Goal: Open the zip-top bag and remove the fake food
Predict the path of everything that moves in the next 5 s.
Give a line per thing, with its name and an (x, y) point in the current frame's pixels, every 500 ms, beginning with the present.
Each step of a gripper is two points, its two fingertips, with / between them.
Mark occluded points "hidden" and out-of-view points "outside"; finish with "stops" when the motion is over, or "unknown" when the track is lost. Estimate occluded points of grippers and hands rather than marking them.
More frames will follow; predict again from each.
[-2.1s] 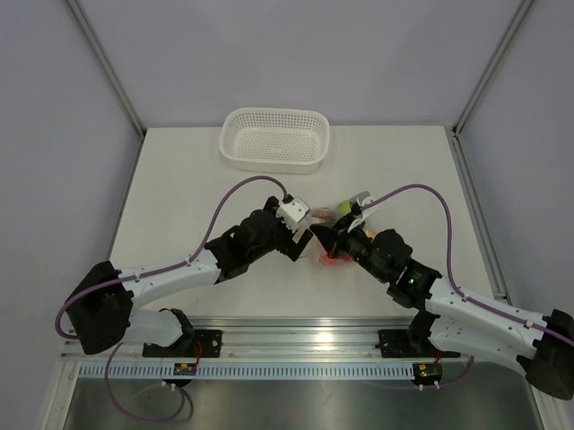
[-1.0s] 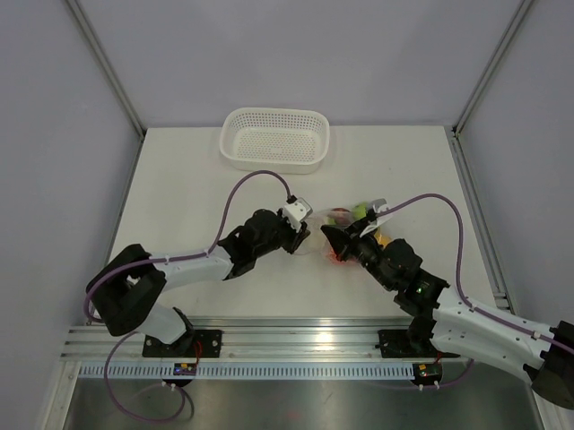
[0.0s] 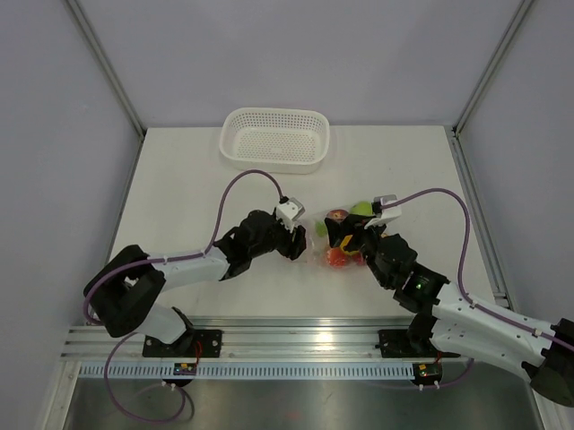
clear zip-top bag: (343, 236) (342, 236) (341, 237) (341, 237) (341, 236) (341, 236) (339, 233) (337, 234) (334, 235) (332, 231) (332, 228)
white cauliflower with green leaves: (318, 236) (317, 237) (313, 236) (312, 236) (312, 235) (311, 233) (309, 233) (306, 236) (304, 241) (296, 235) (286, 235)
small orange-red peach: (336, 257) (335, 257) (334, 258) (331, 259) (330, 258) (328, 257) (326, 256) (326, 257) (326, 259) (324, 251) (323, 245)
dark red apple: (337, 220) (336, 221) hidden hidden hidden hidden hidden hidden (332, 218) (336, 210) (340, 206)
robot's left gripper: (298, 231)/(310, 242) (298, 227)/(313, 244) (298, 228)/(315, 247) (297, 226)/(315, 246) (295, 224)/(314, 242) (299, 220)/(318, 238) (302, 217)/(317, 230) (305, 221)/(313, 227) (298, 226)/(306, 233) (287, 222)/(296, 229) (276, 224)/(285, 228)
robot's right gripper: (327, 218)/(349, 214) (332, 215)/(349, 216) (317, 225)/(331, 224) (307, 225)/(318, 226) (324, 218)/(337, 219) (319, 221)/(332, 221) (319, 220)/(326, 220) (322, 221)/(330, 221) (324, 218)/(331, 219) (331, 210)/(338, 212) (336, 208)/(343, 211)

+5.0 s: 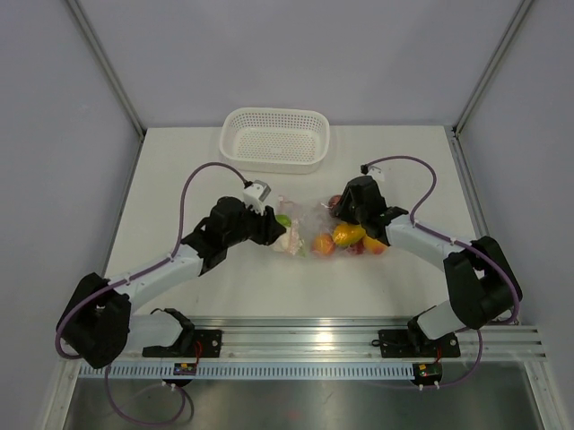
white cauliflower with green leaves: (286, 235) (264, 225) (259, 201) (261, 158) (261, 140) (261, 139) (260, 138) stops
small orange-red peach: (323, 245) (322, 234) (323, 222) (325, 228) stops
robot's left gripper: (276, 224)/(285, 228) (245, 218)/(256, 218) (239, 197)/(251, 196) (241, 148)/(253, 146) (238, 129)/(248, 127) (223, 127)/(243, 122) (213, 128)/(240, 123) (210, 172)/(231, 159) (204, 200)/(224, 184) (215, 218)/(236, 206) (242, 230)/(256, 223)
robot's right gripper: (336, 208)/(343, 211) (338, 209)/(345, 212) (338, 209)/(345, 211) (339, 213)/(345, 215) (338, 215)/(344, 218) (338, 215)/(344, 218) (340, 213)/(351, 217) (340, 207)/(366, 216) (345, 209)/(371, 219) (352, 210)/(379, 222) (364, 208)/(389, 223)

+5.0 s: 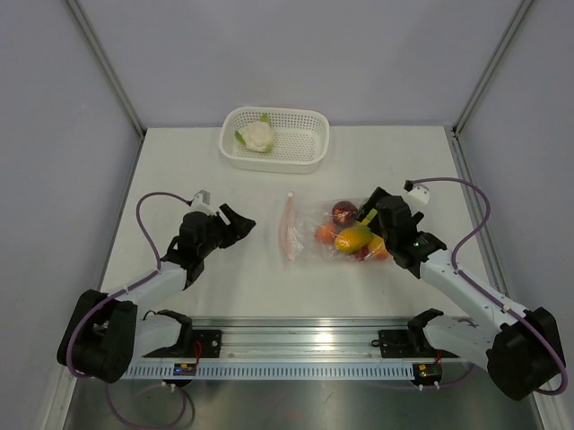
small orange-red peach: (326, 233) (326, 233) (323, 233) (320, 234) (316, 235) (312, 236) (311, 239) (312, 240) (305, 235) (285, 222) (270, 194)
yellow-green mango: (353, 238) (353, 238) (350, 238) (345, 238) (339, 240) (337, 241) (338, 243) (338, 245) (340, 245) stops
dark red apple: (344, 212) (344, 212) (342, 212) (338, 213) (332, 214) (328, 215) (328, 216) (328, 217) (330, 216) (334, 216) (336, 215)
yellow lemon: (368, 226) (368, 226) (365, 226) (360, 226) (355, 227) (352, 227) (352, 227) (352, 227) (354, 227) (358, 227) (360, 227)
yellow-pink peach: (380, 246) (381, 246) (378, 245) (373, 245) (367, 245) (365, 244) (366, 244) (367, 244) (369, 244) (372, 244) (374, 245)
red grape bunch: (358, 250) (358, 250) (355, 249) (350, 248) (346, 249) (344, 250) (345, 251) (347, 252) (348, 252) stops
robot's left gripper: (240, 229)/(254, 222) (272, 224)/(282, 222) (282, 227)/(289, 225) (289, 228)/(296, 227) (295, 230)/(306, 229) (297, 233)/(309, 232) (303, 236)/(317, 235) (307, 236)/(322, 236) (302, 233)/(316, 233) (275, 224)/(289, 222) (253, 194)/(268, 188)
robot's right gripper: (363, 208)/(388, 223) (373, 212)/(397, 229) (373, 214)/(394, 233) (364, 213)/(384, 231) (360, 216)/(380, 233) (369, 222)/(373, 226) (370, 224)/(370, 224) (370, 224)/(370, 224) (376, 225)/(376, 225) stops

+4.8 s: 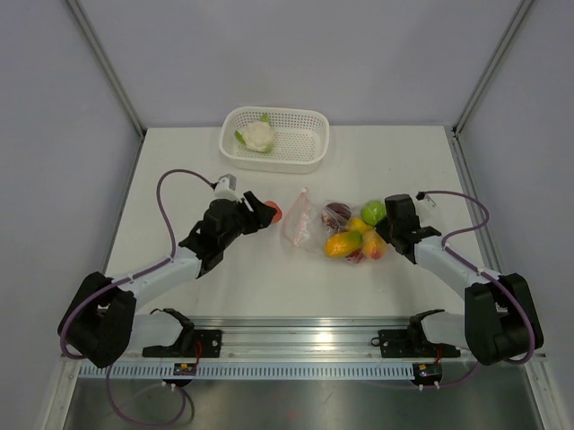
small orange-red peach: (272, 212) (267, 155) (264, 149) (269, 150) (280, 153) stops
robot's left gripper: (260, 213)/(273, 209) (254, 159)/(268, 151) (253, 153)/(265, 144) (257, 151)/(269, 139) (247, 137)/(263, 125) (254, 171)/(264, 163) (278, 205)/(286, 201) (285, 221)/(289, 219) (293, 225)/(301, 223) (304, 239)/(313, 237) (307, 236)/(316, 234)
robot's right gripper: (380, 226)/(380, 226) (379, 226)/(379, 226) (379, 226)/(379, 226) (378, 226)/(378, 226) (378, 226)/(378, 226) (378, 226)/(378, 226) (377, 226)/(377, 226) (376, 226)/(376, 226) (374, 226)/(374, 226) (372, 225)/(373, 226) (362, 209)/(381, 225)

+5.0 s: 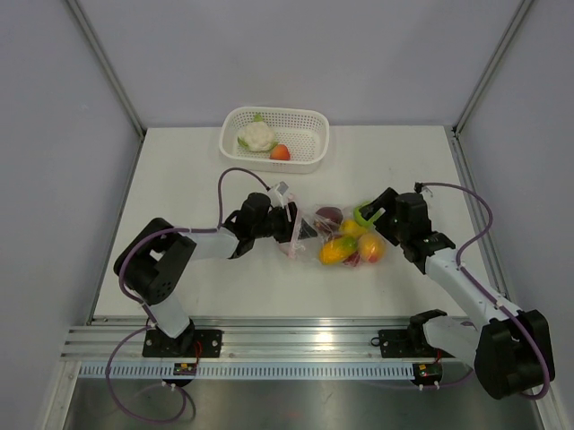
clear zip-top bag: (333, 231) (331, 233) (330, 233) (324, 228) (319, 224) (317, 223) (318, 224) (333, 227) (330, 224) (325, 222) (316, 216)
yellow-green mango: (338, 250) (336, 251) (334, 253) (325, 244) (320, 238) (316, 239) (313, 240) (312, 238) (307, 232) (301, 230) (294, 222)
dark red apple: (328, 219) (330, 219) (329, 219) (317, 213) (309, 211) (303, 211) (304, 211) (323, 214) (319, 209) (315, 208) (307, 200)
green apple: (366, 214) (367, 217) (367, 216) (355, 206) (347, 199) (340, 196) (341, 197) (361, 209) (357, 205) (355, 203) (340, 199)
yellow lemon: (352, 229) (353, 230) (352, 229) (342, 220) (335, 215) (329, 214) (329, 214) (348, 222) (342, 218) (339, 216) (328, 211)
yellow-pink peach: (371, 247) (371, 251) (369, 251) (358, 237) (351, 228) (347, 224) (349, 224) (367, 236) (361, 232) (357, 230) (342, 225)
red grape bunch: (350, 255) (349, 256) (346, 256) (338, 245) (332, 238) (327, 235) (327, 235) (337, 236) (333, 233) (328, 232) (320, 226)
robot's left gripper: (307, 235)/(316, 233) (308, 233)/(318, 232) (307, 235)/(317, 233) (307, 234)/(318, 232) (309, 234)/(321, 231) (308, 240)/(322, 236) (310, 243)/(322, 240) (309, 238)/(320, 236) (306, 233)/(317, 231) (299, 233)/(312, 230) (291, 222)/(305, 221)
robot's right gripper: (361, 210)/(380, 226) (356, 224)/(373, 243) (337, 242)/(355, 260) (331, 225)/(343, 242) (337, 228)/(338, 229) (331, 228)/(331, 228) (332, 226)/(332, 226) (361, 232)/(361, 232) (360, 235)/(360, 235) (352, 234)/(354, 237) (352, 232)/(352, 232)

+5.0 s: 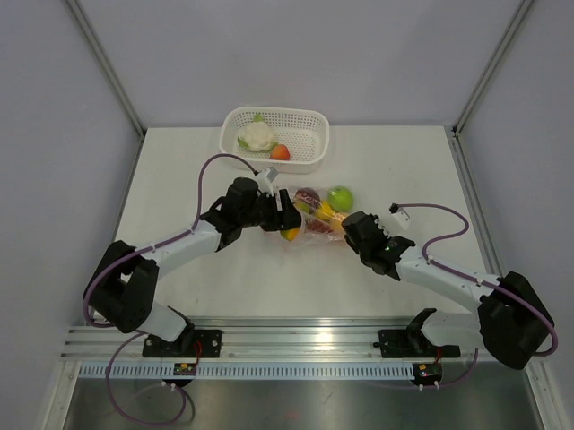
yellow-green mango: (294, 222) (296, 223) (297, 221) (289, 217) (274, 209) (261, 203) (269, 168) (262, 143) (266, 138) (269, 144) (266, 152)
dark red apple: (307, 200) (310, 202) (315, 204) (317, 209) stops
green apple: (340, 199) (345, 200) (350, 200) stops
yellow lemon: (327, 211) (333, 211) (336, 211) stops
yellow-pink peach: (342, 225) (347, 225) (351, 226) (359, 228) stops
robot's left gripper: (291, 222)/(305, 221) (295, 225)/(306, 221) (298, 225)/(304, 218) (296, 223)/(301, 217) (272, 208)/(285, 206) (253, 204)/(270, 201) (260, 168)/(278, 162) (253, 145)/(269, 138) (259, 141)/(273, 132) (258, 140)/(272, 128) (246, 140)/(265, 124)
robot's right gripper: (352, 232)/(352, 232) (355, 234)/(355, 234) (365, 235)/(365, 235) (382, 238)/(382, 238) (379, 234)/(384, 239) (368, 229)/(374, 234) (362, 216)/(373, 224) (359, 216)/(372, 225) (357, 216)/(370, 225) stops

